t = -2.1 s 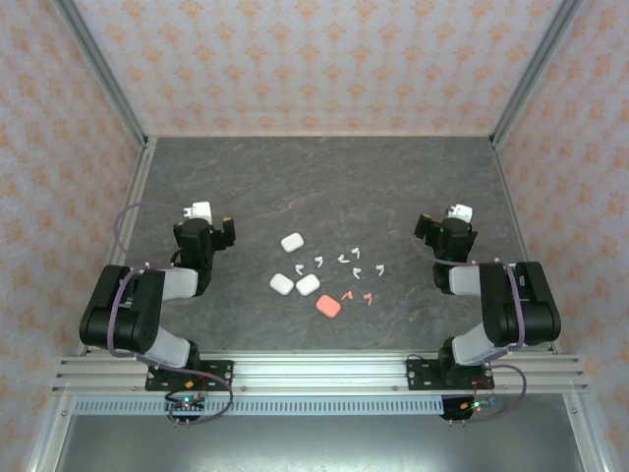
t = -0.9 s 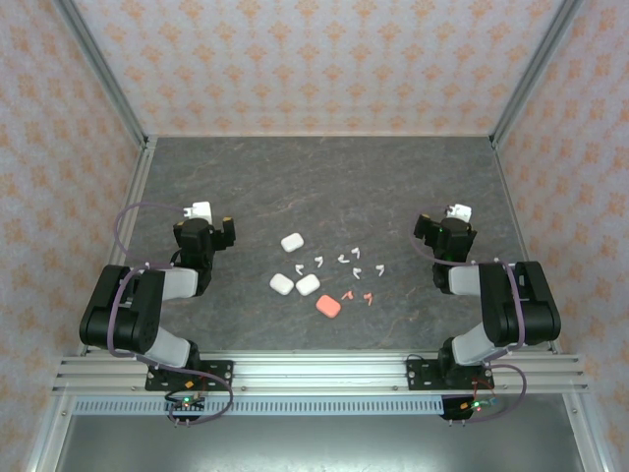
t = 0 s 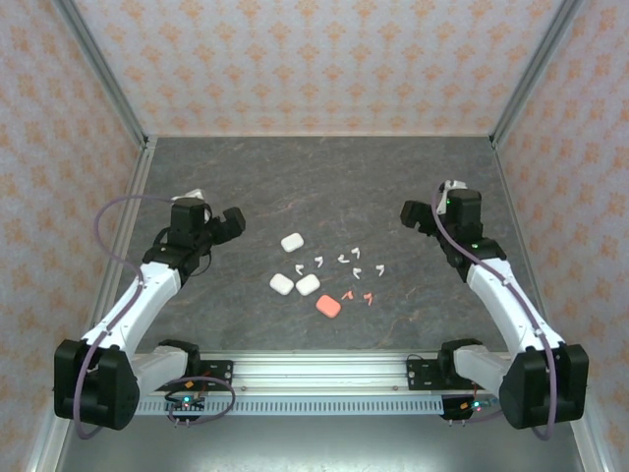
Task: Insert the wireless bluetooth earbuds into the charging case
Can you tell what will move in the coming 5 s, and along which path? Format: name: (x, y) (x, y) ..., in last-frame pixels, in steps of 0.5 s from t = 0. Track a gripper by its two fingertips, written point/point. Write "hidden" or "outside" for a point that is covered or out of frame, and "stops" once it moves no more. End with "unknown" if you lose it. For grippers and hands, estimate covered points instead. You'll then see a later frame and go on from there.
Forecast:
pink charging case: (328, 306) (328, 306) (328, 306) hidden hidden (321, 259) hidden hidden (317, 225) (317, 225) (314, 221)
robot's left gripper: (204, 228)/(236, 216) (220, 238)/(249, 224) (220, 238)/(249, 224) (218, 238)/(248, 224) (217, 240)/(247, 226) (224, 229)/(254, 218) (259, 225)/(282, 223) (296, 229)/(312, 233) (309, 228)/(320, 231) (314, 230)/(319, 231) (313, 225)/(317, 227)
robot's right gripper: (410, 207)/(441, 214) (356, 272)/(386, 267) (319, 306)/(342, 291) (322, 314)/(341, 300) (324, 314)/(337, 303) (323, 288)/(333, 277) (324, 238)/(334, 223) (321, 232)/(329, 217) (318, 235)/(326, 219) (318, 235)/(326, 220) (316, 245)/(333, 214)

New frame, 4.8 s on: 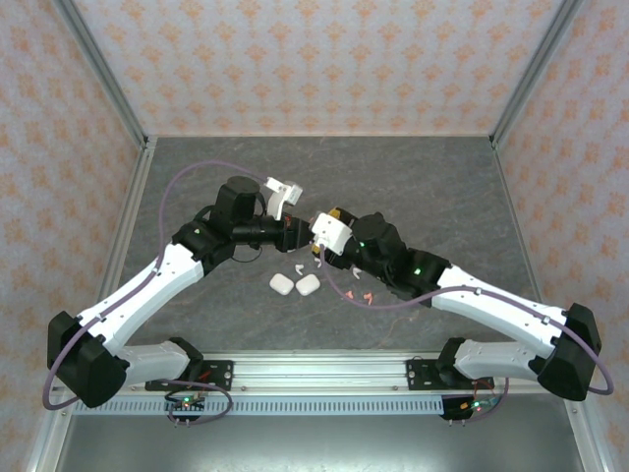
pink charging case: (316, 224) (315, 220) (318, 220) (318, 220) (318, 218) (318, 217) (306, 227) (296, 232) stops
robot's left gripper: (315, 230)/(319, 231) (304, 218)/(308, 221) (313, 221)/(316, 226) (314, 221)/(317, 227) (312, 219)/(316, 225) (313, 223)/(316, 229) (302, 231)/(306, 236) (292, 237)/(295, 242) stops
robot's right gripper: (316, 239)/(329, 217) (327, 242)/(350, 206) (328, 233)/(346, 204) (325, 226)/(341, 203) (324, 221)/(340, 198) (326, 211)/(343, 189) (347, 215)/(366, 200) (360, 261)/(375, 260) (350, 283)/(362, 284) (346, 292)/(357, 292) (344, 290)/(354, 290)

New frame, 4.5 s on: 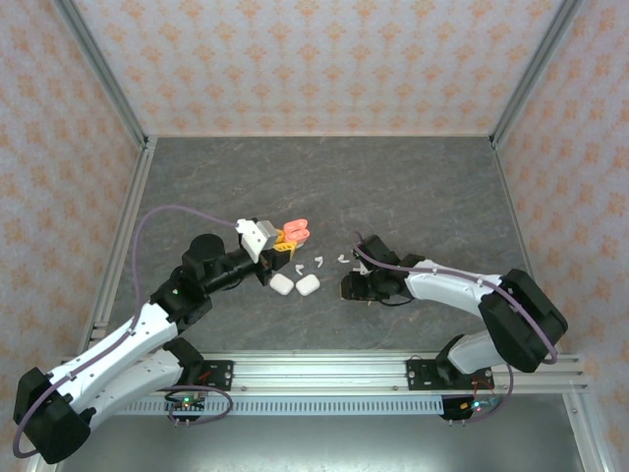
pink charging case: (296, 232) (295, 232) (295, 231) (295, 231) (295, 232) (298, 234) (305, 235) (309, 235) stops
pink earbud: hidden hidden hidden hidden hidden hidden hidden (329, 220) (321, 225) (313, 229) (308, 234)
robot's left gripper: (291, 237)/(295, 242) (291, 237)/(295, 242) (290, 236)/(294, 241) (290, 236)/(294, 241) (290, 237)/(294, 242) (294, 239)/(298, 244) (301, 239)/(305, 244) (305, 241)/(308, 246) stops
robot's right gripper: (346, 292)/(357, 292) (344, 290)/(354, 290) (346, 294)/(357, 293) (346, 294)/(355, 294) (345, 289)/(351, 288) (350, 245)/(356, 242) (344, 219)/(350, 215) (328, 222)/(333, 217) (318, 229)/(323, 223) (313, 232)/(317, 227) (310, 236)/(314, 230)

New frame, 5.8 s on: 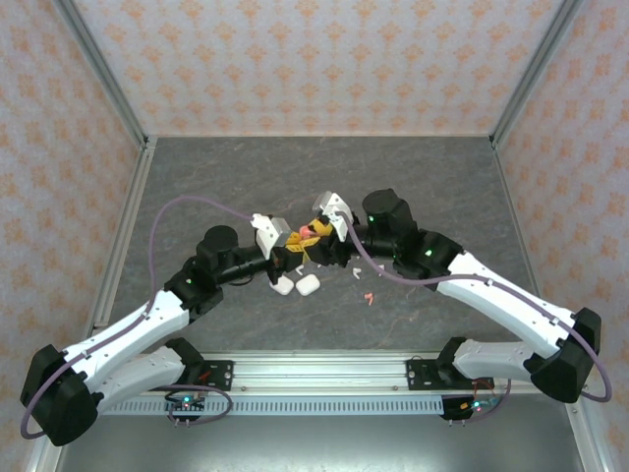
pink earbud: hidden (303, 236) (300, 235) (298, 235) (297, 234) (297, 235) (297, 235) (300, 234) (308, 236) (314, 234) (315, 233)
robot's right gripper: (302, 243)/(310, 228) (321, 222)/(336, 209) (357, 253)/(373, 250) (361, 284)/(374, 281) (361, 292)/(374, 289) (363, 296)/(374, 293) (365, 295)/(373, 293) (360, 255)/(369, 253) (346, 219)/(354, 216) (331, 218)/(338, 214) (329, 220)/(336, 215)

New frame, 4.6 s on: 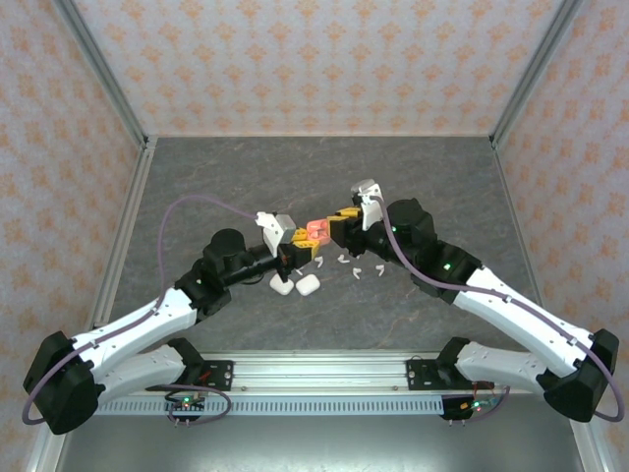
robot's right gripper: (329, 219)/(337, 215) (328, 220)/(335, 216) (328, 224)/(335, 220) (327, 225)/(335, 221) (326, 227)/(334, 223) (326, 229)/(334, 224) (324, 228)/(336, 222) (323, 222)/(345, 212) (318, 227)/(342, 215) (316, 230)/(334, 220) (324, 231)/(344, 219)

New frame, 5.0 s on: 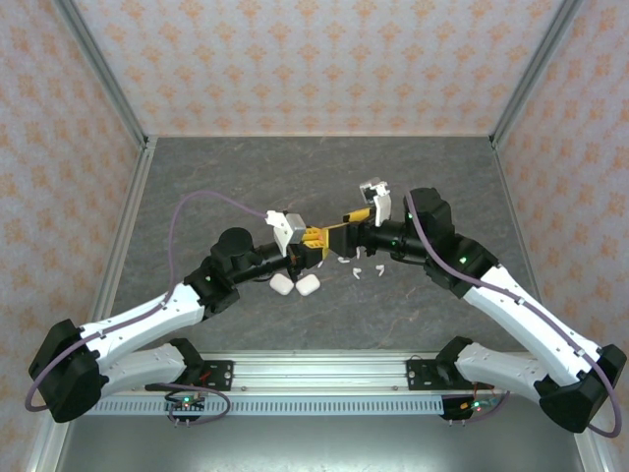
pink charging case: (327, 235) (313, 216) (306, 208) (307, 212) (312, 216) stops
robot's left gripper: (327, 236)/(330, 241) (314, 218)/(318, 221) (304, 207)/(308, 208) (304, 213)/(308, 213) (299, 217)/(310, 217) (286, 207)/(299, 208) (246, 215)/(267, 214) (211, 234)/(237, 229) (199, 240)/(229, 234) (197, 241)/(228, 233) (213, 239)/(241, 235)
robot's right gripper: (324, 231)/(344, 219) (352, 215)/(387, 209) (363, 222)/(401, 218) (364, 225)/(401, 220) (364, 229)/(401, 223) (356, 241)/(391, 233) (335, 272)/(356, 243) (322, 294)/(325, 259) (313, 291)/(311, 265) (311, 290)/(309, 273) (315, 281)/(316, 267)

